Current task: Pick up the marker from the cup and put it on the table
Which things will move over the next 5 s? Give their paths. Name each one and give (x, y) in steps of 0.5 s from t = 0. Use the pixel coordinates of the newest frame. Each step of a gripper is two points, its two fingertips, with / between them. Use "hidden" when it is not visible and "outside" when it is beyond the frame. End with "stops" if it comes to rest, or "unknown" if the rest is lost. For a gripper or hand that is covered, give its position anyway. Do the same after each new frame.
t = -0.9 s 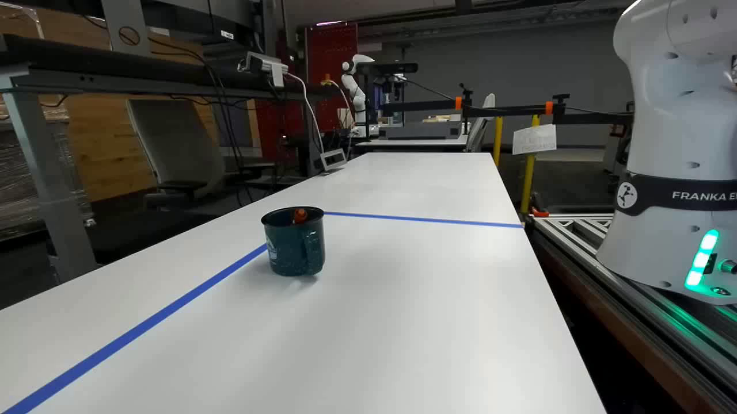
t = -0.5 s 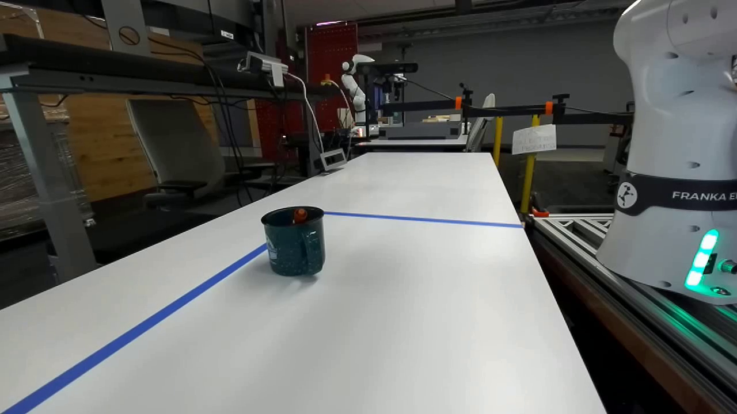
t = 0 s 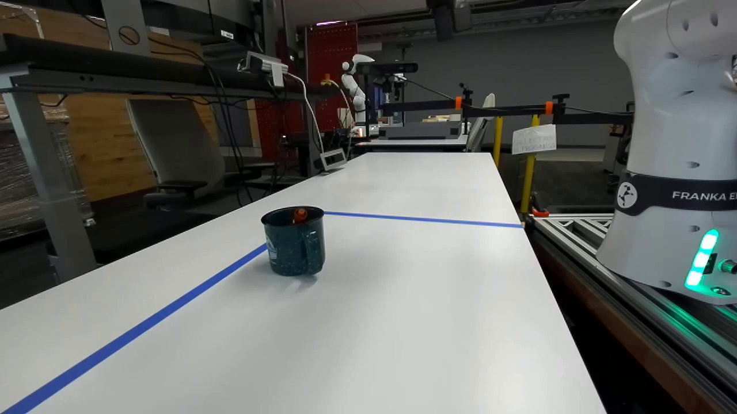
gripper: (444, 42)/(461, 35) (411, 88)/(402, 76) (375, 116)/(341, 100) (348, 148)/(302, 143) (346, 164)/(301, 168) (348, 168)/(303, 172) (345, 172)/(299, 179) (330, 188)/(295, 194) (315, 197)/(279, 204) (314, 209)/(283, 217) (311, 219)/(287, 225)

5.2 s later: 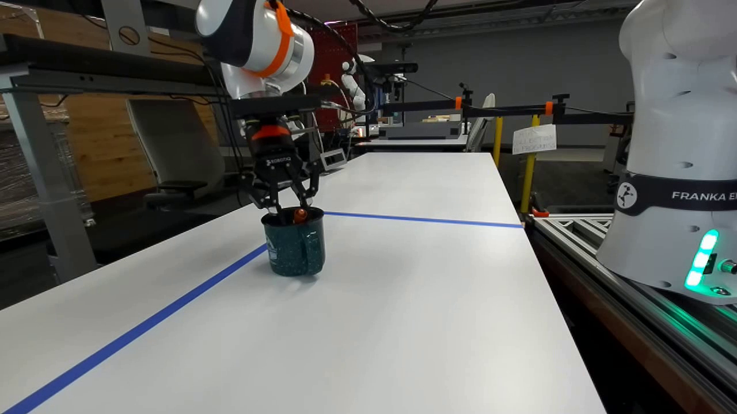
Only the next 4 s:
marker with orange-red cap: (295, 230) (295, 223) (313, 186) (345, 187) (352, 223) (363, 244) (364, 250) stops
gripper: (310, 221)/(288, 228) (305, 220)/(295, 223) (322, 176)/(312, 178) (359, 185)/(349, 187) (358, 225)/(348, 226) (369, 246)/(359, 248) (384, 239)/(359, 250) (368, 178)/(343, 196) (379, 168)/(363, 183)

